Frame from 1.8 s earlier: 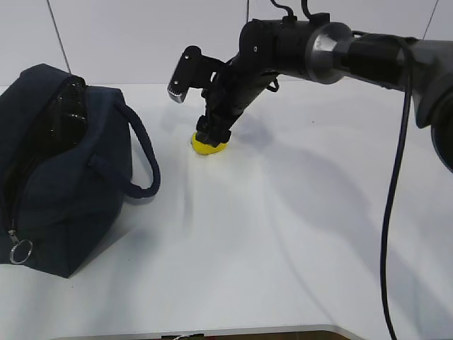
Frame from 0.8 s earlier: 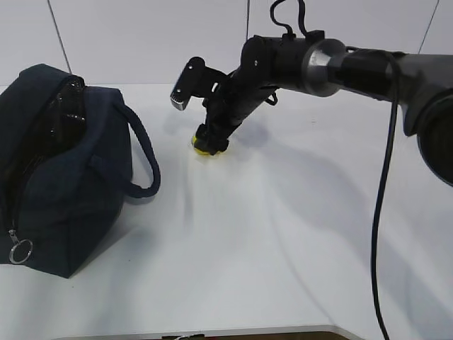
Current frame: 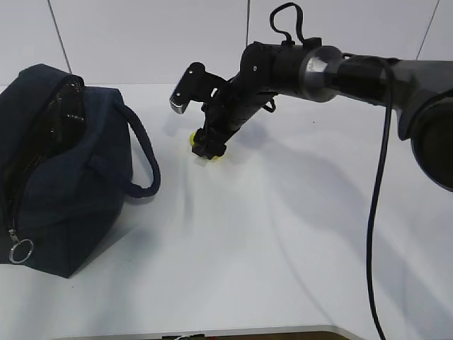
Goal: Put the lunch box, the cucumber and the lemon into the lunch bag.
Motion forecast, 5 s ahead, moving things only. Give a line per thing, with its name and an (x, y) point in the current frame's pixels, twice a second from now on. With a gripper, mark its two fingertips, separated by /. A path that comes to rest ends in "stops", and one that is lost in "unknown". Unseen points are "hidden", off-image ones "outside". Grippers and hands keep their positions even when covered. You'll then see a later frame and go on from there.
yellow lemon: (207, 143) (207, 144) (207, 144) (207, 144) (208, 144) (207, 144) (169, 116) (113, 79) (55, 83) (69, 126) (72, 146)
robot's left gripper: outside outside outside outside outside outside outside outside outside outside outside/(1, 135)
robot's right gripper: (199, 151)/(210, 125) (198, 154)/(209, 129) (198, 152)/(208, 132) (199, 151)/(207, 133) (200, 150)/(207, 135) (204, 155)/(209, 140) (176, 131)/(184, 119) (104, 56)/(119, 54) (22, 77)/(39, 70) (54, 125)/(68, 114) (53, 130)/(71, 116)

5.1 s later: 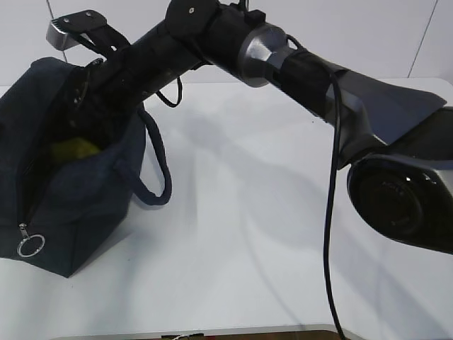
yellow lemon: (72, 150) (41, 179) (38, 180) (38, 180) (37, 180) (35, 181) (33, 181) (33, 181) (33, 181) (33, 181) hidden
navy lunch bag: (67, 167) (67, 167) (67, 167) (67, 167) (67, 167) (66, 168) (64, 169) (64, 169) (64, 169) (81, 162) (121, 146)
robot's left gripper: outside/(1, 135) outside/(1, 135) outside/(1, 135) outside/(0, 135) outside outside outside outside outside outside (42, 131)/(43, 130)
robot's right gripper: (53, 133)/(72, 117) (59, 123)/(75, 104) (78, 71)/(105, 59) (109, 71)/(136, 59) (121, 67)/(152, 59) (124, 74)/(158, 70) (111, 100)/(150, 107) (103, 106)/(138, 119) (105, 119)/(132, 129) (118, 124)/(119, 124) (173, 114)/(174, 114)

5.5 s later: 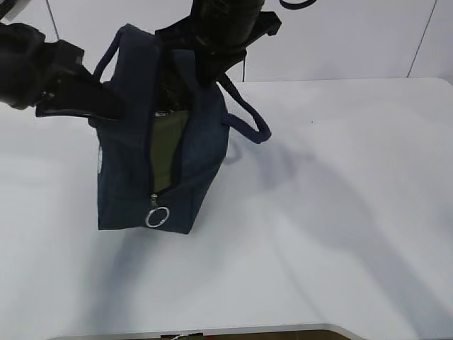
yellow lemon: hidden (172, 156) (190, 169) hidden hidden hidden hidden hidden hidden hidden hidden
navy lunch bag: (160, 132) (182, 138) (206, 156) (220, 149) (223, 148) (227, 150) stops
pale green lunch box: (167, 150) (188, 153) (213, 170) (227, 160) (230, 159) (230, 163) stops
robot's left gripper: (123, 111)/(124, 110) (143, 112)/(144, 112) (166, 124)/(167, 124) (197, 131)/(198, 130) (194, 124)/(195, 123) (193, 121)/(195, 121) (194, 128)/(196, 128) stops
robot's right gripper: (203, 80)/(204, 80) (217, 68)/(218, 68) (258, 114)/(258, 114) (268, 98)/(269, 98) (262, 93)/(265, 92) (242, 82)/(269, 74) (253, 74)/(279, 63) (271, 186)/(292, 167) (280, 288)/(293, 253) (258, 236)/(273, 200) (236, 267)/(246, 232)

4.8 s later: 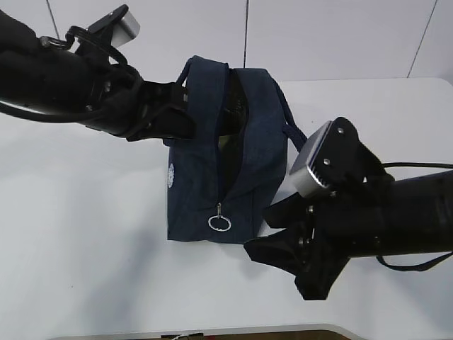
robot's left gripper: (195, 131)/(197, 131) (196, 133)/(197, 132) (196, 134)/(198, 134) (197, 137)/(198, 137) stops
robot's right gripper: (247, 254)/(262, 222) (223, 263)/(232, 230) (224, 245)/(234, 215) (208, 244)/(218, 216) (201, 260)/(210, 232) (195, 249)/(205, 221) (198, 248)/(205, 229) (202, 243)/(206, 234) (207, 238)/(207, 238) (204, 239)/(204, 238) (198, 234)/(200, 231)

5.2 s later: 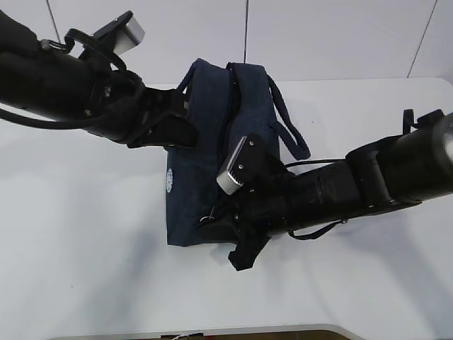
robot's left gripper: (198, 140)/(199, 139) (198, 140)/(199, 140) (197, 141)/(198, 141) (196, 141)/(198, 140) (195, 138)/(197, 138) (195, 138)/(196, 137) (195, 137)/(196, 137) (194, 137)/(196, 137) (195, 137)/(196, 137) (191, 138)/(201, 136) (175, 107)/(204, 103)
robot's right gripper: (198, 234)/(200, 231) (202, 234)/(202, 234) (210, 256)/(210, 256) (225, 262)/(225, 262) (233, 251)/(233, 251) (236, 238)/(236, 238) (225, 213)/(225, 213) (236, 178)/(236, 178) (244, 150)/(244, 150) (244, 167)/(244, 167) (242, 168)/(242, 168)

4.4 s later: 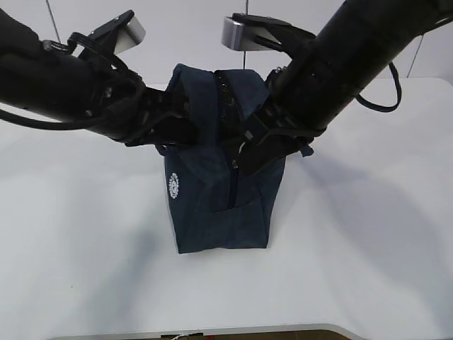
robot's left gripper: (193, 138)/(199, 137) (177, 114)/(206, 110) (153, 128)/(183, 131) (160, 159)/(190, 171) (162, 171)/(193, 180) (170, 175)/(196, 181) (175, 176)/(194, 179) (185, 178)/(186, 178) (188, 180)/(189, 180) stops
robot's right gripper: (244, 167)/(244, 167) (242, 168)/(242, 168) (233, 166)/(234, 166) (230, 165)/(230, 165) (230, 167)/(230, 167) (230, 170)/(230, 170) (225, 172)/(226, 172) (227, 175)/(227, 175) (245, 152)/(245, 152) (241, 126)/(241, 125) (236, 97)/(236, 97)

